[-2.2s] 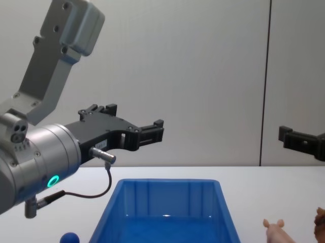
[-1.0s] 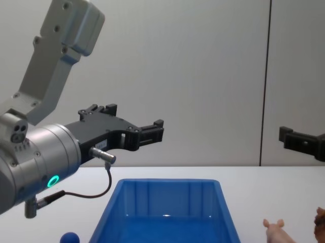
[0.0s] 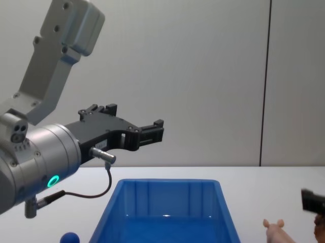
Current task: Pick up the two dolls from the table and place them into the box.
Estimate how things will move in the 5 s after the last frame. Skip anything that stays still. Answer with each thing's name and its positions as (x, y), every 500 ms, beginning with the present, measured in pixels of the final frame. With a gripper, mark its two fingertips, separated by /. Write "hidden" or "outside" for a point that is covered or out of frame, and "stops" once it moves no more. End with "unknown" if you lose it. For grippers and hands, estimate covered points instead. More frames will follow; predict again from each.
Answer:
brown toy lion: (322, 231) (321, 230) (319, 229) (311, 224) (274, 199) (238, 174) (183, 213) (157, 236) (153, 237) stops
robot's right gripper: (303, 195)/outside (309, 236)/outside outside (320, 241)/outside (300, 195)/(315, 194) (244, 169)/(258, 168) (185, 172)/(210, 168) (191, 178)/(235, 171) (235, 181)/(283, 174) (260, 207)/(311, 198) (267, 237)/(313, 229)

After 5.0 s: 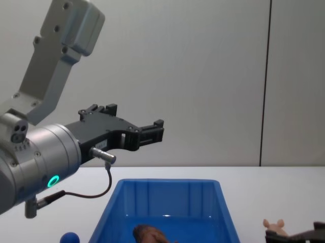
pink toy pig: (279, 237) (278, 233) (276, 227) (232, 227) (187, 227) (186, 233) stops
robot's left gripper: (113, 109)/(157, 125) (113, 109)/(157, 125) (113, 109)/(157, 125) (114, 109)/(157, 125) (113, 109)/(157, 125) (114, 109)/(157, 125) (113, 109)/(157, 125) (110, 112)/(154, 127) (84, 127)/(128, 142) (57, 153)/(100, 170) (43, 180)/(83, 199)
robot's right gripper: (267, 237)/(313, 229) outside (270, 236)/(289, 232) (236, 193)/(254, 189) (185, 180)/(211, 174) (183, 187)/(228, 176) (234, 186)/(282, 178) (268, 184)/(319, 178) (279, 183)/outside (282, 183)/outside (283, 183)/outside

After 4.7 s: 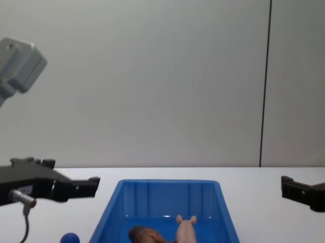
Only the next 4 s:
blue rounded toy: (70, 241) (70, 241) (70, 241) (70, 241) (70, 241) (71, 238) (71, 227) (69, 185) (85, 154)
robot's left gripper: (52, 163)/(93, 180) (39, 188)/(78, 208) (37, 206)/(75, 227) (45, 216)/(82, 238) (53, 227)/outside (62, 232)/(75, 239) (62, 212)/(71, 218) (60, 165)/(67, 169) (87, 135)/(91, 137)

